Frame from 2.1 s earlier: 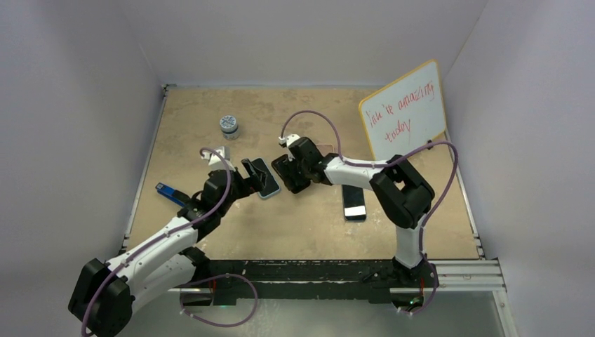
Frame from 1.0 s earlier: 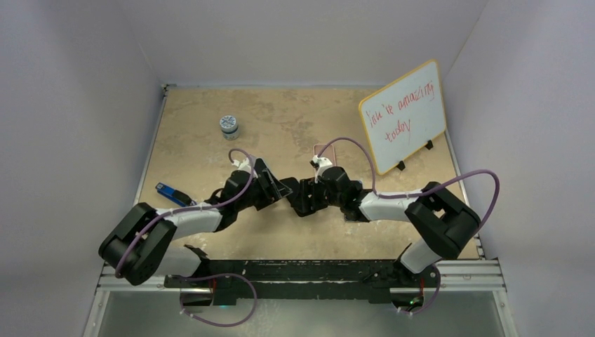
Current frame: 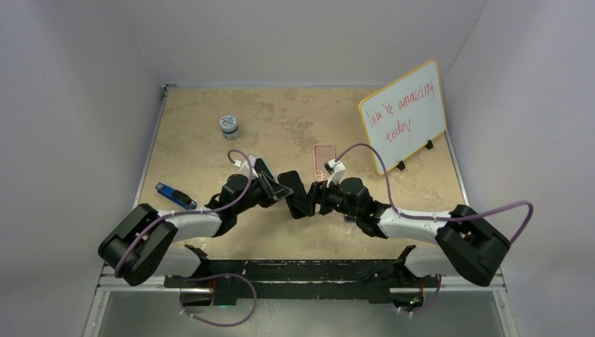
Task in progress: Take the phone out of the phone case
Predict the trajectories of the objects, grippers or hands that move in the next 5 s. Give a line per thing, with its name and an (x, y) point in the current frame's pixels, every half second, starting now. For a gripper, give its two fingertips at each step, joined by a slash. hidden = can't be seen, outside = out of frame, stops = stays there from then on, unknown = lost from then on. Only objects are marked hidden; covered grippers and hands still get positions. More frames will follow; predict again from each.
black phone: (295, 195) (287, 183) (284, 172) (284, 170) (284, 169) (288, 170) (287, 175) (287, 176) (286, 180) (286, 184) (285, 187)
black phone case: (295, 195) (287, 183) (284, 172) (284, 170) (284, 169) (288, 170) (287, 175) (287, 176) (286, 180) (286, 184) (285, 187)
robot's left gripper: (290, 191)/(291, 190) (279, 177)/(280, 176) (277, 171)/(278, 170) (277, 169)/(277, 167) (277, 169)/(277, 168) (281, 168)/(281, 167) (281, 172)/(281, 171) (282, 171)/(283, 172) (281, 175)/(282, 176) (281, 179)/(281, 181) (282, 182)/(282, 183)
robot's right gripper: (295, 204)/(309, 199) (298, 199)/(310, 192) (291, 200)/(298, 192) (286, 195)/(290, 189) (285, 196)/(288, 190) (288, 200)/(291, 192) (291, 203)/(292, 198) (294, 214)/(298, 197) (294, 223)/(296, 206) (290, 218)/(291, 205) (289, 217)/(289, 213)

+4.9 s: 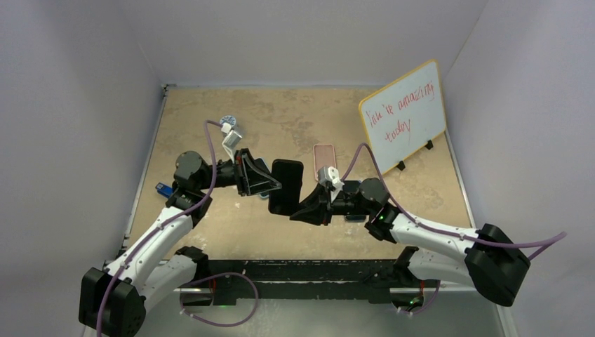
black phone: (285, 187) (285, 189) (285, 187) (285, 185) (286, 185) (288, 186) (293, 185) (298, 192) (298, 198) stops
black phone case: (285, 187) (285, 189) (285, 187) (285, 185) (286, 185) (288, 186) (293, 185) (298, 192) (298, 198) stops
robot's left gripper: (281, 181)/(281, 183) (283, 182)/(282, 184) (282, 181)/(282, 183) (281, 180)/(281, 182) (281, 180)/(281, 181) (283, 183)/(284, 185) (286, 180)/(289, 181) (272, 192)/(286, 193) (280, 198)/(300, 207) (289, 202)/(305, 213) (292, 203)/(306, 214)
robot's right gripper: (289, 216)/(289, 213) (290, 217)/(290, 213) (288, 213)/(288, 209) (290, 212)/(291, 208) (287, 210)/(287, 207) (291, 197)/(292, 195) (296, 197)/(296, 196) (301, 199)/(302, 199) (301, 206)/(302, 206) stops

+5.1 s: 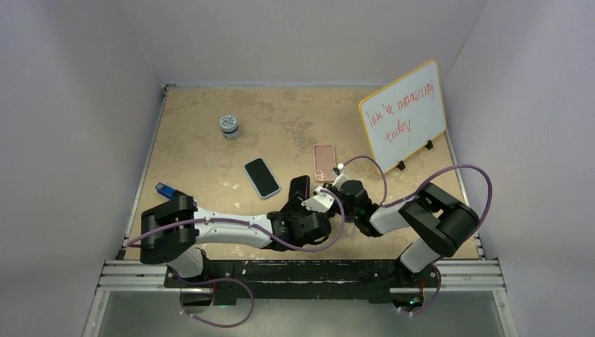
black phone: (297, 197) (297, 196) (296, 190) hidden hidden hidden hidden (296, 196) (301, 196) (308, 197) (324, 204)
black phone case: (297, 197) (298, 196) (296, 182) (295, 165) (294, 168) stops
robot's left gripper: (292, 202)/(305, 212) (297, 204)/(300, 206) (289, 196)/(291, 198) (271, 185)/(274, 187) (268, 185)/(270, 186) (273, 187)/(276, 188) (283, 189)/(286, 191) (292, 200)/(294, 201) (300, 201)/(302, 203) (305, 202)/(316, 213) (288, 185)/(308, 197)
robot's right gripper: (301, 206)/(302, 207) (300, 204)/(301, 205) (299, 193)/(301, 193) (300, 176)/(302, 176) (298, 178)/(302, 178) (297, 174)/(312, 175) (295, 178)/(310, 181) (292, 182)/(305, 187) (296, 186)/(300, 188) (302, 192)/(303, 192) (323, 197)/(324, 197)

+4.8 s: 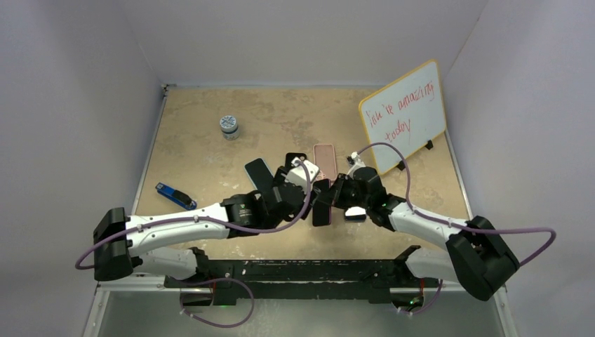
black phone case: (295, 172) (295, 172) (295, 172) (295, 172) (295, 172) (295, 172) (295, 172) (295, 172) (297, 173) (297, 176) (288, 196)
robot's left gripper: (293, 185)/(312, 198) (279, 184)/(300, 193) (276, 184)/(297, 191) (275, 182)/(297, 189) (270, 183)/(291, 188) (248, 180)/(273, 175) (262, 171)/(284, 167) (282, 172)/(289, 172) (286, 173)/(287, 173) (289, 168)/(289, 169) (284, 179)/(284, 180)
robot's right gripper: (319, 197)/(320, 198) (326, 203)/(327, 204) (324, 200)/(328, 202) (325, 198)/(338, 200) (329, 192)/(348, 193) (338, 183)/(359, 179) (345, 182)/(367, 181) (345, 183)/(368, 182) (345, 183)/(367, 182) (333, 189)/(352, 183) (314, 196)/(328, 187)

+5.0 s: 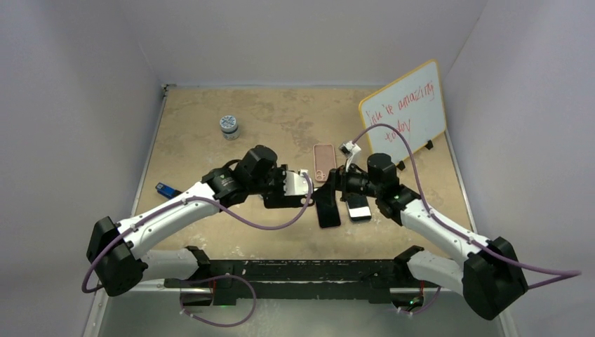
black phone case: (287, 197) (291, 205) (295, 191) (297, 178) (297, 174) (297, 170) stops
phone in light blue case: hidden hidden hidden (262, 178) (262, 178) (262, 178) (262, 178) (262, 178) (263, 186) (270, 202) (277, 208)
robot's left gripper: (286, 182)/(286, 183) (293, 192)/(293, 193) (288, 179)/(287, 192) (238, 142)/(260, 156) (229, 140)/(255, 148) (230, 141)/(256, 149) (214, 138)/(245, 141) (198, 135)/(230, 134) (201, 136)/(232, 134) (211, 161)/(239, 156) (244, 199)/(264, 191)
robot's right gripper: (311, 195)/(324, 185) (303, 202)/(311, 193) (304, 196)/(304, 196) (307, 174)/(308, 174) (306, 167)/(307, 168) (298, 170)/(310, 175) (271, 169)/(294, 165) (254, 186)/(275, 174) (256, 189)/(273, 179) (270, 215)/(286, 203) (274, 221)/(291, 213)

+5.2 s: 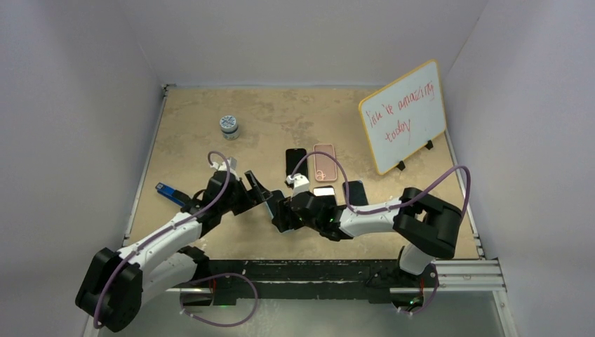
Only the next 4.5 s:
phone in light blue case: (280, 211) (279, 212) (280, 210) (281, 199) (278, 187) (275, 178) (273, 174) (275, 173) (284, 175) (283, 183)
robot's left gripper: (254, 202)/(270, 193) (268, 208)/(276, 202) (275, 203)/(277, 201) (279, 192)/(280, 191) (271, 183)/(272, 182) (268, 174)/(268, 172) (266, 172)/(266, 171) (271, 169)/(271, 168) (282, 169)/(282, 167) (281, 175)/(282, 175)
robot's right gripper: (274, 220)/(291, 213) (272, 220)/(289, 214) (274, 218)/(290, 212) (288, 209)/(307, 198) (294, 207)/(306, 198) (281, 207)/(289, 199) (275, 199)/(279, 195) (276, 198)/(277, 196) (283, 207)/(284, 206) (286, 215)/(289, 205)

